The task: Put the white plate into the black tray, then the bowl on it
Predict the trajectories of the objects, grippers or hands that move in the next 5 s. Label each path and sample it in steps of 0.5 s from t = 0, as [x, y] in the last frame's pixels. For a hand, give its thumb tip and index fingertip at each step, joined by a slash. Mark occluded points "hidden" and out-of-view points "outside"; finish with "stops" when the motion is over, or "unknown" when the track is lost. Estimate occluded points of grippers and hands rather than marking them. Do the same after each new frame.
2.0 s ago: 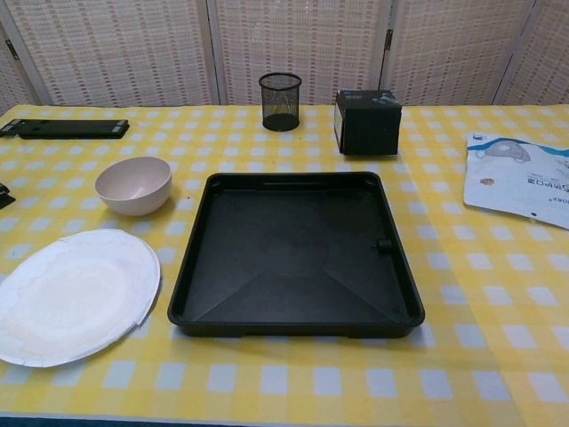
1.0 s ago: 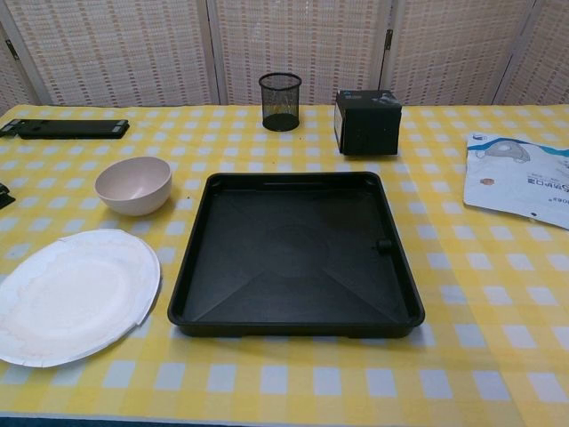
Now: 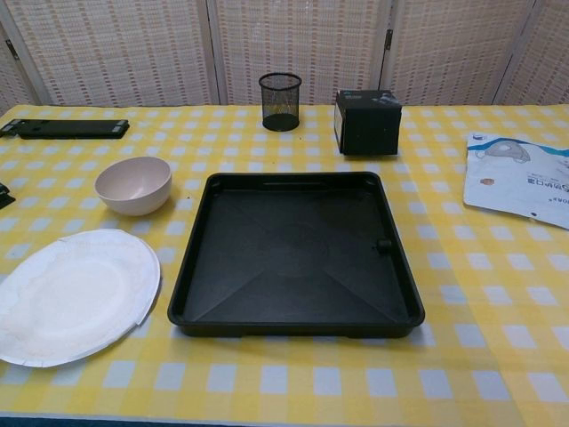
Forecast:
white paper plate: [75, 297] [75, 297] [75, 297] [75, 297] [72, 293] [64, 281] [27, 239] [45, 194] [152, 189] [233, 210] [287, 239]
robot hand: outside [1, 373]/[20, 332] [6, 372]/[27, 334] [14, 365]/[28, 335] [21, 359]/[28, 338] outside outside outside [83, 218]/[81, 210] [178, 233]/[177, 226] [222, 275]/[242, 250]

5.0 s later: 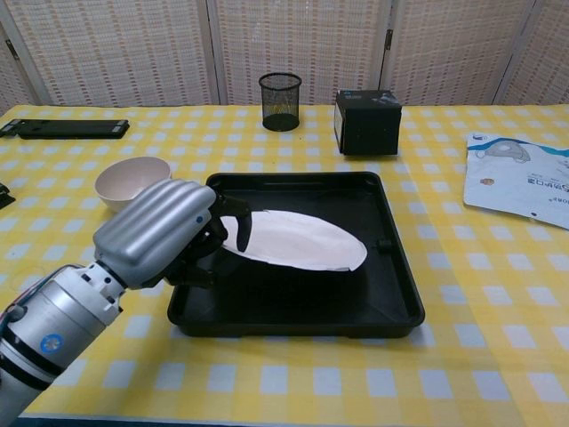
white paper plate: [287, 239] [306, 239] [311, 246] [308, 255] stops
beige bowl: [133, 186] [133, 186] [133, 186] [133, 186] [133, 186] [133, 186] [134, 186] [137, 183] [149, 179] [174, 178] [221, 186]
robot hand: [222, 275]/[242, 250] [244, 278]/[270, 249] [260, 280]/[284, 238] [230, 272]/[253, 220] [160, 222]/[175, 189] [125, 214]/[135, 190] [122, 207]/[127, 189] [126, 208]/[125, 196] [133, 204]/[132, 191] [153, 205]/[154, 191] [197, 218]/[199, 203]

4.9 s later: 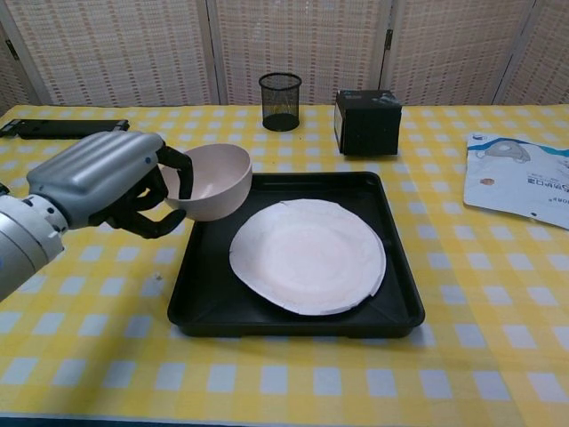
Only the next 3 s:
beige bowl: [206, 181] [278, 204] [316, 220] [326, 230] stops
robot hand: [184, 213]/[185, 197] [251, 238]/[253, 223] [289, 253]/[292, 240] [299, 261]/[306, 243] [298, 264]/[325, 210] [195, 220]/[224, 142] outside

